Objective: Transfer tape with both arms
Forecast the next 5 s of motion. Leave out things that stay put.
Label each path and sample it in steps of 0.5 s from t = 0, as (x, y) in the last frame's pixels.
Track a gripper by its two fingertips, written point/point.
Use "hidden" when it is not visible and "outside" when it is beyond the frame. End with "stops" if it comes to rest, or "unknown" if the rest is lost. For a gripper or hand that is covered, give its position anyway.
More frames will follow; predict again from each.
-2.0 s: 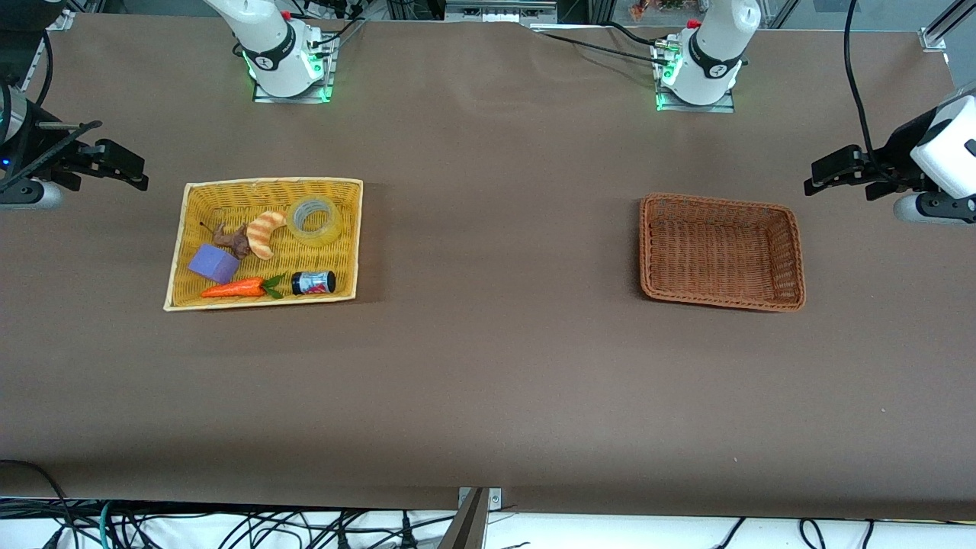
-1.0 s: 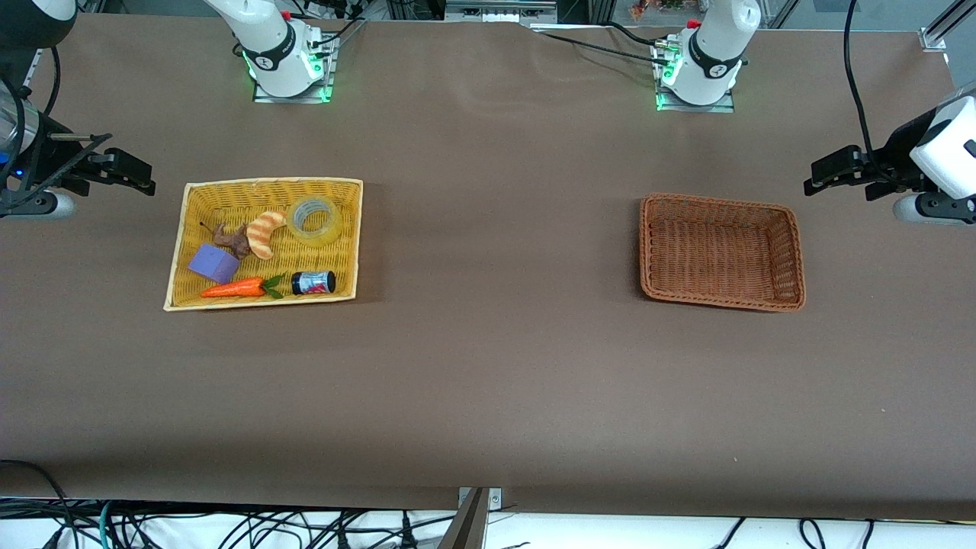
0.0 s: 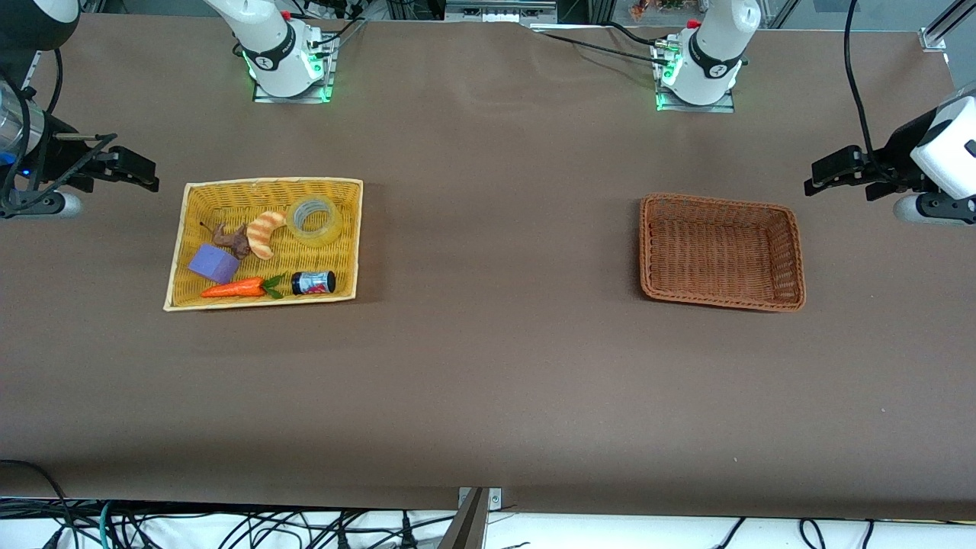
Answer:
yellow tape roll: (314, 220) (314, 220) (314, 220) (314, 220) (314, 220) (314, 220) (314, 220) (347, 211) (456, 223) (538, 234) (547, 240)
robot's left gripper: (807, 189)/(864, 194) (809, 189)/(865, 194) (810, 189)/(866, 194) (806, 194)/(861, 198) (779, 235)/(830, 238) (759, 278)/(807, 278) (750, 295)/(796, 296) (724, 294)/(768, 293) (680, 285)/(723, 283) (644, 277)/(686, 272) (619, 265)/(661, 261)
robot's right gripper: (95, 186)/(154, 186) (111, 181)/(169, 179) (122, 181)/(177, 172) (210, 222)/(254, 202) (272, 235)/(307, 215) (288, 243)/(315, 226) (295, 239)/(303, 234) (293, 223)/(303, 217) (433, 228)/(442, 227) (520, 234)/(528, 235) (487, 241)/(521, 247)

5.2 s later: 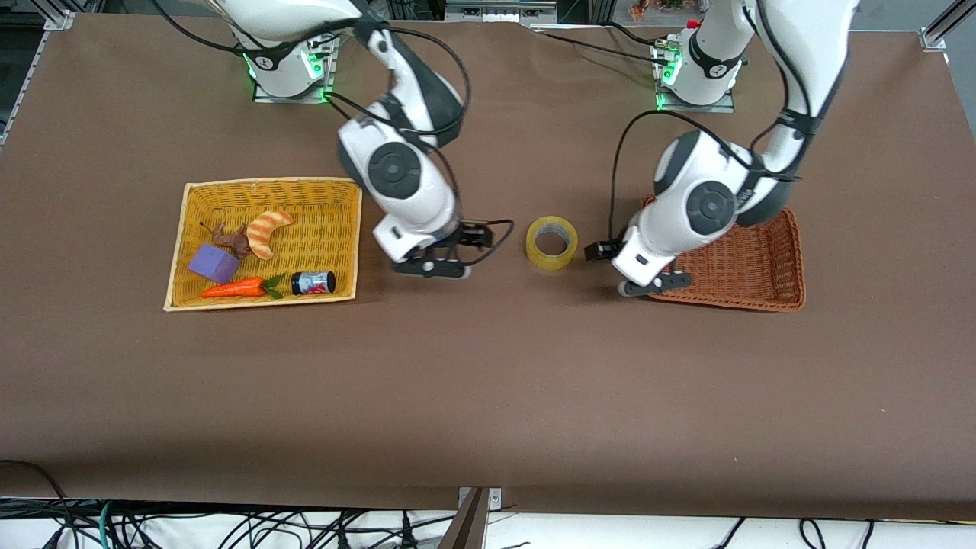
yellow tape roll: (551, 242) (551, 243) (551, 245) (553, 251) (556, 258) (557, 259) (557, 259) (555, 258) (560, 255) (633, 246) (715, 252)
robot's left gripper: (592, 256)/(632, 251) (560, 237)/(597, 230) (542, 224)/(579, 219) (547, 227)/(584, 225) (555, 240)/(592, 237) (558, 250)/(595, 246) (557, 250)/(594, 246) (560, 255)/(583, 253) (573, 253)/(582, 252) (667, 246)/(678, 248) (736, 258)/(746, 261)
robot's right gripper: (434, 243)/(477, 247) (290, 245)/(340, 244) (173, 258)/(227, 261) (80, 179)/(141, 181) (89, 189)/(150, 189) stops

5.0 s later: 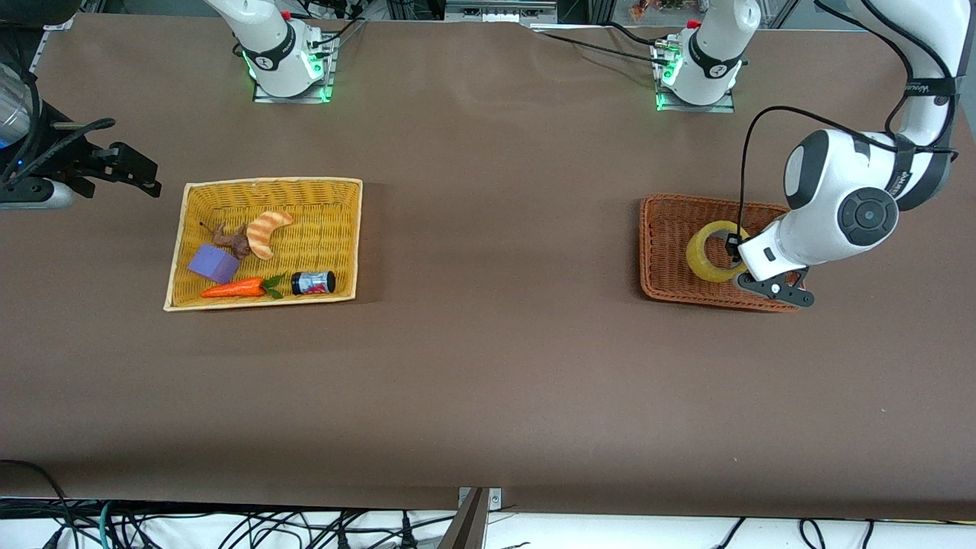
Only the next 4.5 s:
robot's left gripper: (735, 257)/(746, 260) (726, 262)/(735, 265) (719, 268)/(728, 271) (719, 267)/(742, 276) (739, 252)/(784, 267) (768, 222)/(824, 226) (797, 194)/(857, 197) (789, 187)/(847, 191) (794, 188)/(852, 191) unknown

